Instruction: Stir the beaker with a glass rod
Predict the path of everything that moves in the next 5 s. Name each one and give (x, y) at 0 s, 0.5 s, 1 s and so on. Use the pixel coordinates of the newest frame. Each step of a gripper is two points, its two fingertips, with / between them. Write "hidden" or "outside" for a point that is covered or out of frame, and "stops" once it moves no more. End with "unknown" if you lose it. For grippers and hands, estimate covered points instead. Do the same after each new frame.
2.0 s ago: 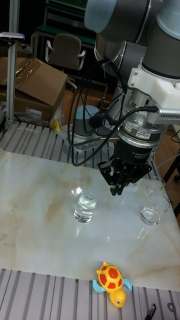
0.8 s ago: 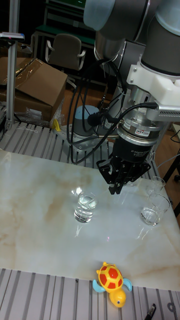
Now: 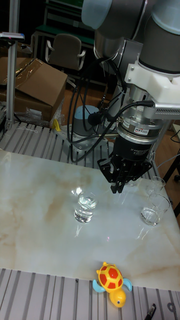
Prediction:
clear glass rod: (100, 198) (98, 195) (99, 196) (100, 196) (99, 197) (98, 197) (97, 197) (97, 197) (97, 199) stops
black two-finger gripper: (114, 192)/(120, 191) (111, 191)/(117, 190) (112, 191)/(118, 190) (113, 190)/(118, 190) (112, 190)/(118, 190) (111, 190)/(117, 190) (110, 190)/(115, 190) (109, 191)/(115, 191) (109, 193)/(115, 193) (109, 194)/(115, 194) (108, 195)/(114, 194)

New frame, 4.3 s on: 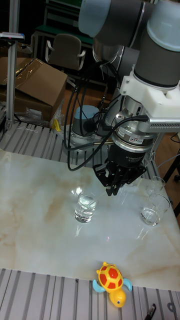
black two-finger gripper: (109, 194)/(115, 194) (109, 194)/(114, 194) (108, 195)/(114, 194) (107, 195)/(113, 195) (107, 195)/(113, 194) (107, 194)/(113, 194) (109, 195)/(114, 194) (113, 195)/(117, 195) (111, 195)/(114, 195) (100, 192)/(102, 192) (89, 189)/(91, 189)

